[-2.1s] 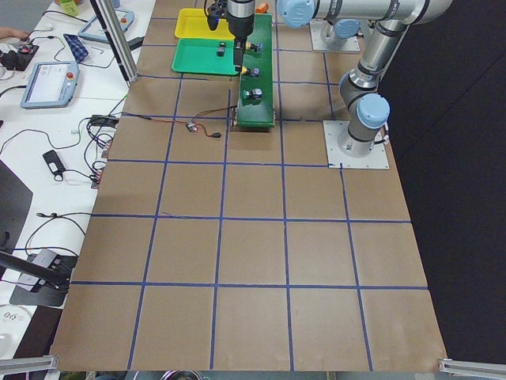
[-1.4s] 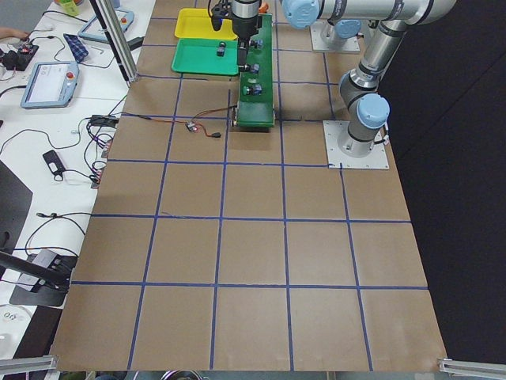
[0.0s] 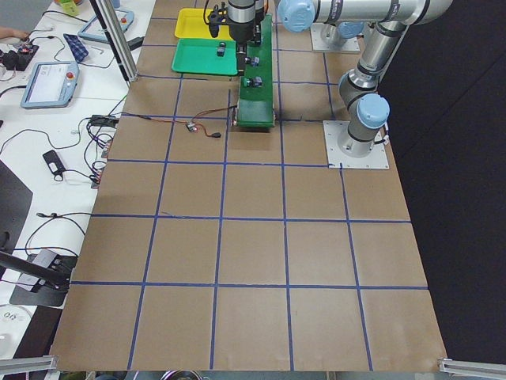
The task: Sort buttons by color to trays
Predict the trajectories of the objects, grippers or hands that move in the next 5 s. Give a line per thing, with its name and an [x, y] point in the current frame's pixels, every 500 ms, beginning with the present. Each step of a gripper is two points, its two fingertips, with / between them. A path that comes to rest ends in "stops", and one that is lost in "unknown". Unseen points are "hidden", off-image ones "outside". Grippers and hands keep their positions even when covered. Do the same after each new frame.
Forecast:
yellow push button: [254, 38] hidden hidden hidden hidden hidden hidden hidden hidden [216, 20] [216, 20]
yellow push button: [251, 61] [251, 59] [251, 56] [251, 54] [251, 52] [251, 50] [252, 47] [252, 45] [252, 43] [240, 22] [229, 17]
green push button: [253, 82] [253, 79] [253, 76] [253, 74] [253, 71] [254, 69] [254, 66] [254, 64] [254, 61] [254, 59] [254, 56]
robot's left gripper: [241, 76]/[241, 58] [241, 77]/[241, 59] [240, 79]/[240, 61] [240, 79]/[240, 61] [241, 78]/[240, 60] [241, 78]/[241, 60] [243, 78]/[242, 60] [242, 78]/[241, 60] [241, 77]/[241, 59] [250, 60]/[252, 44] [251, 57]/[254, 41]
robot's right gripper: [258, 47]/[257, 39] [250, 40]/[250, 36] [231, 29]/[231, 25] [222, 23]/[222, 19] [220, 24]/[219, 15] [228, 22]/[227, 12] [244, 28]/[244, 18] [254, 39]/[253, 29] [255, 45]/[255, 34] [255, 48]/[255, 41] [244, 39]/[244, 34]

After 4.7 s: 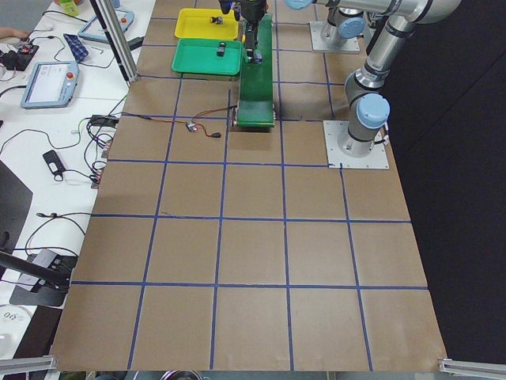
yellow push button: [236, 13] [226, 18] [217, 22] [215, 26] stops
green push button: [254, 58] [254, 56] [254, 54] [254, 52] [255, 50] [255, 47] [255, 45] [255, 44] [255, 42] [241, 46] [223, 52]
robot's right gripper: [254, 47]/[254, 42] [237, 35]/[237, 30] [221, 27]/[220, 23] [218, 28]/[217, 22] [224, 25]/[221, 16] [242, 31]/[240, 21] [252, 43]/[251, 32] [256, 48]/[255, 38] [257, 48]/[256, 43] [237, 43]/[237, 39] [217, 43]/[217, 38]

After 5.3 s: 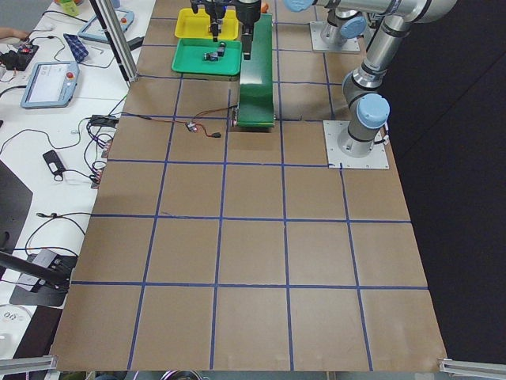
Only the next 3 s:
robot's right gripper: [216, 43]/[215, 33] [222, 22]/[221, 11] outside outside stops

